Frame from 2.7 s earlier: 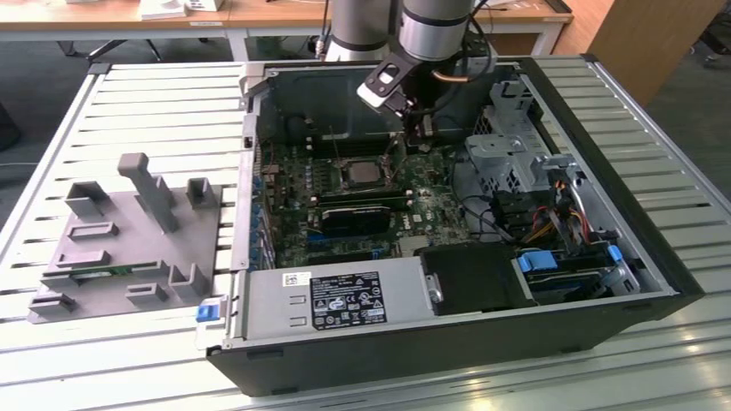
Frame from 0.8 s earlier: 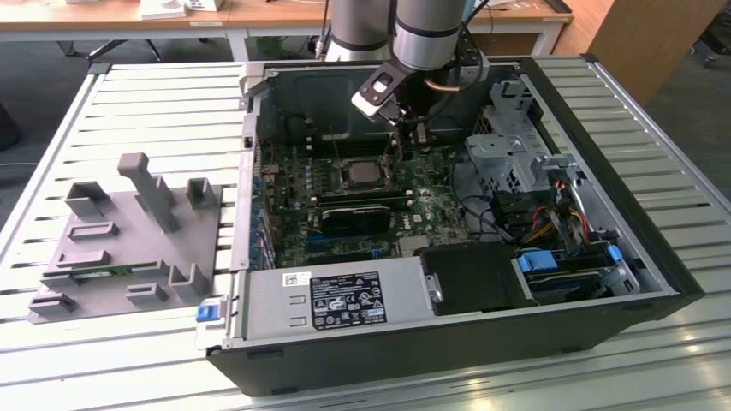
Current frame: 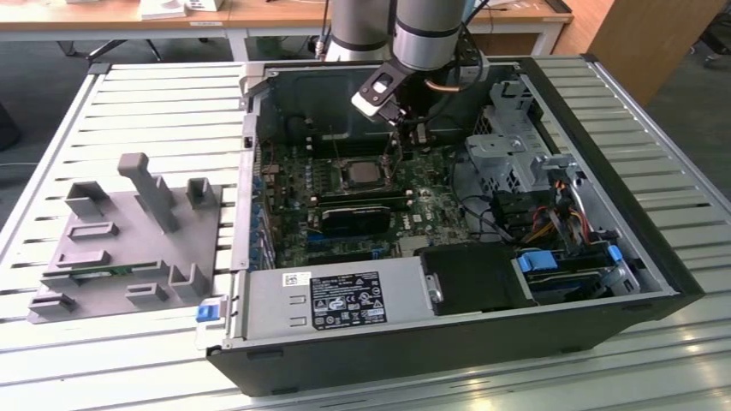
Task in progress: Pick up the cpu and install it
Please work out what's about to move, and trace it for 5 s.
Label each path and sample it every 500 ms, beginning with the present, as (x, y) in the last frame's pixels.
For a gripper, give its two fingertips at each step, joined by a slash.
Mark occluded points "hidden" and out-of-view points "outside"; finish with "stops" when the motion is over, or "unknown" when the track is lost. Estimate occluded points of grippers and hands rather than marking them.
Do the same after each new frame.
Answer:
gripper: (404, 168)/(404, 168) (403, 169)/(403, 168) (403, 169)/(403, 169) (401, 169)/(401, 169) (399, 169)/(399, 169) (399, 169)/(399, 169) (398, 168)/(398, 167) (397, 166)/(397, 165) (395, 165)/(395, 164) (391, 165)/(391, 165) (385, 167)/(385, 166)

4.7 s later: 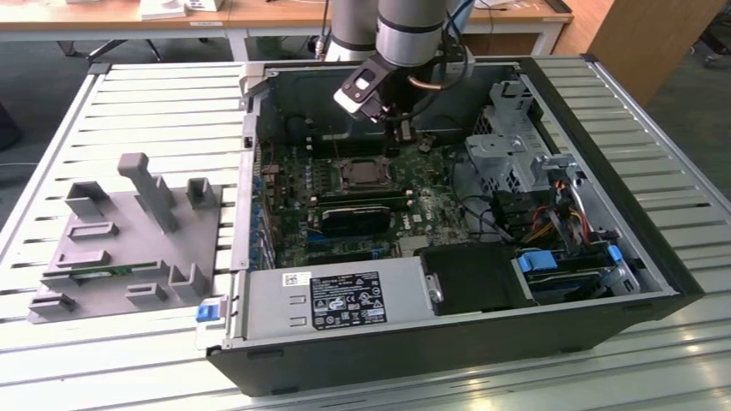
metal CPU socket lever: (382, 168) (379, 169) (375, 173) (372, 177) stops
gripper: (390, 165)/(389, 165) (382, 167)/(382, 167) (375, 169)/(375, 169) (371, 170)/(371, 170) (368, 171)/(368, 171) (364, 172)/(364, 172) (363, 174)/(363, 173) (363, 175)/(363, 174) (361, 176)/(361, 176) (357, 177)/(357, 177) (355, 178)/(355, 178)

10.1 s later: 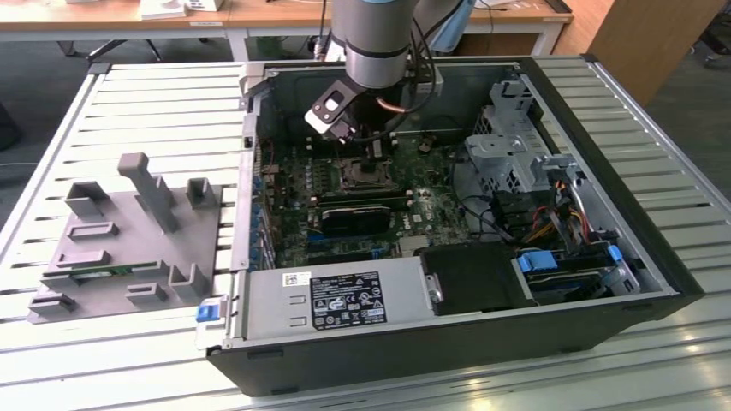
gripper: (368, 179)/(368, 179) (368, 178)/(368, 178) (368, 177)/(368, 177) (368, 175)/(368, 175) (368, 171)/(368, 171) (369, 165)/(369, 165) (369, 160)/(369, 160) (369, 158)/(369, 158) (370, 154)/(370, 153) stops

